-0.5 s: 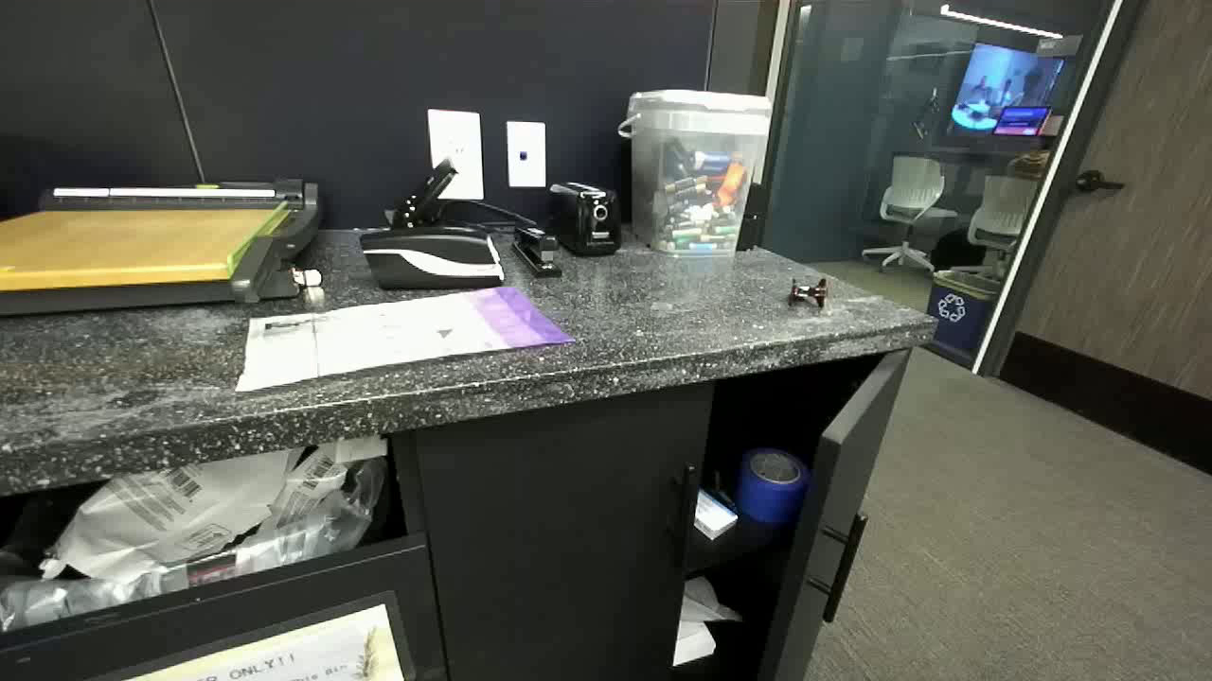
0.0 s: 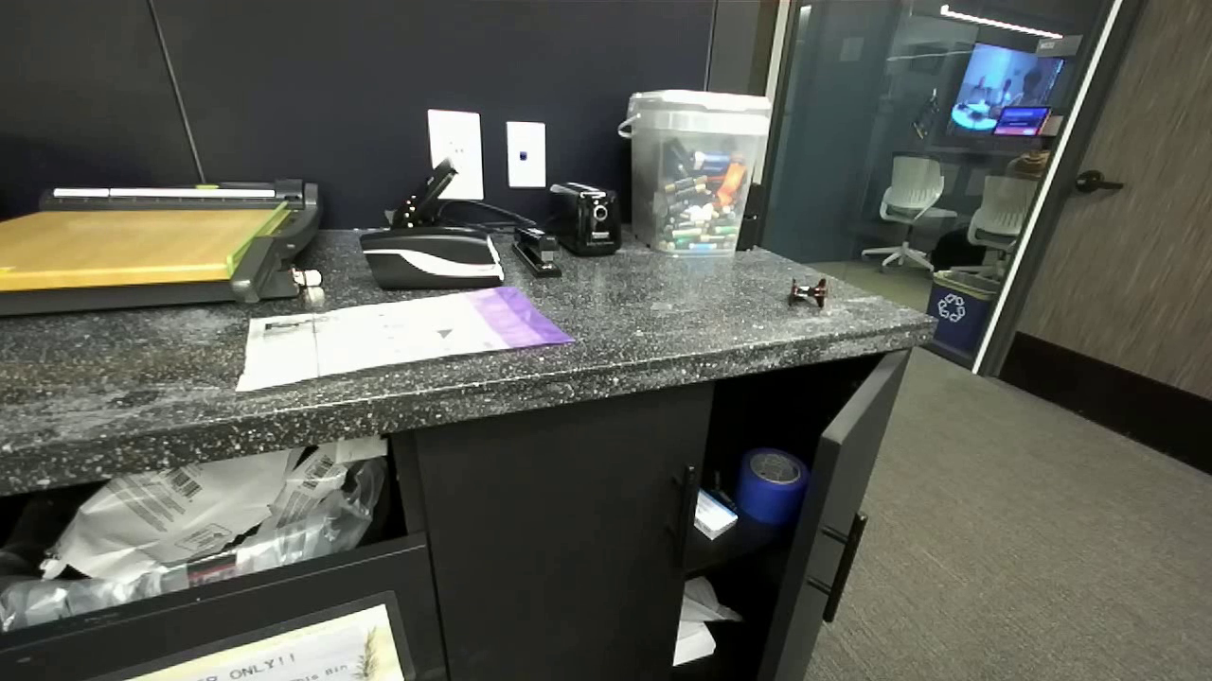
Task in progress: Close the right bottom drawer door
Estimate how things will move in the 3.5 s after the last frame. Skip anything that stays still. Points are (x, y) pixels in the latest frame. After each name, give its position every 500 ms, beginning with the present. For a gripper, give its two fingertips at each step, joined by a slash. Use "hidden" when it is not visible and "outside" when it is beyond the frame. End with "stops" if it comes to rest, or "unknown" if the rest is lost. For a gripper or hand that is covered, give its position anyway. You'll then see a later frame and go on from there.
black cabinet door with bar handle: (831, 516) (831, 516) (831, 516) (823, 521) (814, 525) (803, 529) (776, 516) (775, 515)
robot gripper: outside outside (1036, 558)/(1085, 513) (963, 533)/(1012, 492) (878, 505)/(927, 469) (798, 478)/(847, 446) (776, 475)/(824, 443) (752, 503)/(804, 467)

